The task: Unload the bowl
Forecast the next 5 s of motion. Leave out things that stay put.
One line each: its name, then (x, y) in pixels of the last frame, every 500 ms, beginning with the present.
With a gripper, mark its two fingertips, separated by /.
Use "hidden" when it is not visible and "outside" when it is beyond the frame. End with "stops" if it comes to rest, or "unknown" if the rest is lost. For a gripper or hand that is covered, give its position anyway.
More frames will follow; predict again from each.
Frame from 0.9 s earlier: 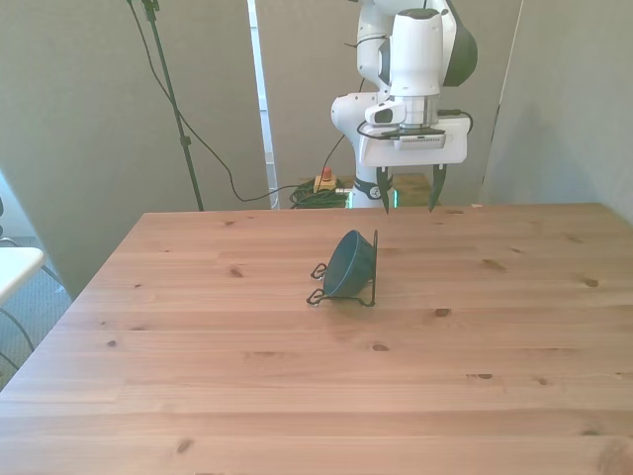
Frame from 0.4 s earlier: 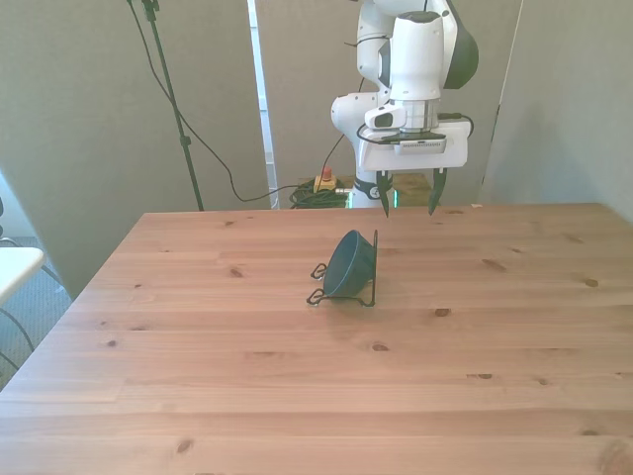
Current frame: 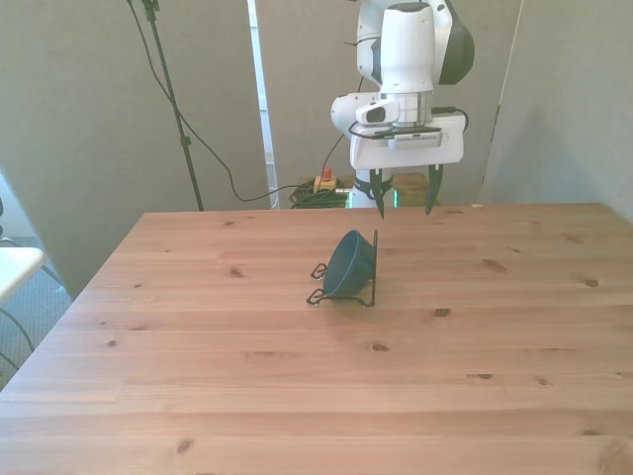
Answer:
blue bowl: (350, 265) (350, 265) (350, 265) (350, 265) (350, 265) (350, 265) (351, 265) (343, 261) (347, 245) (361, 224) (370, 227)
gripper: (385, 214)/(426, 210) (372, 213)/(414, 203) (348, 198)/(389, 187) (328, 215)/(371, 203) (338, 241)/(376, 222) (346, 240)/(380, 222) (349, 242)/(366, 232) (359, 241)/(362, 239) (361, 218)/(361, 218) (383, 199)/(383, 199) (407, 234)/(407, 234)

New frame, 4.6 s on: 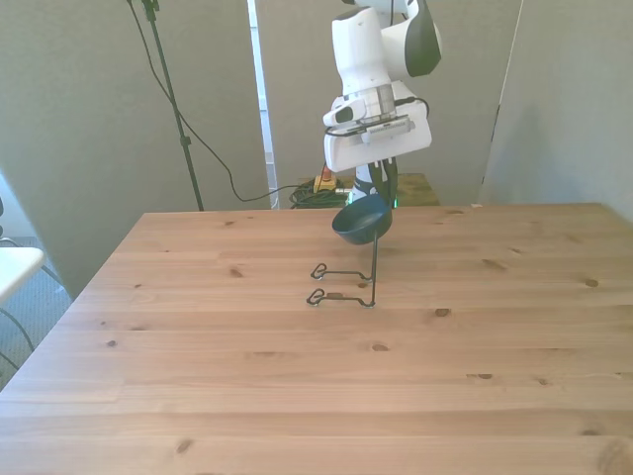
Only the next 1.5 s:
blue bowl: (364, 220) (371, 229) (378, 238) (385, 247)
gripper: (389, 204)/(389, 204) (411, 238)/(411, 238) (413, 240)/(413, 240) (401, 245)/(418, 244)

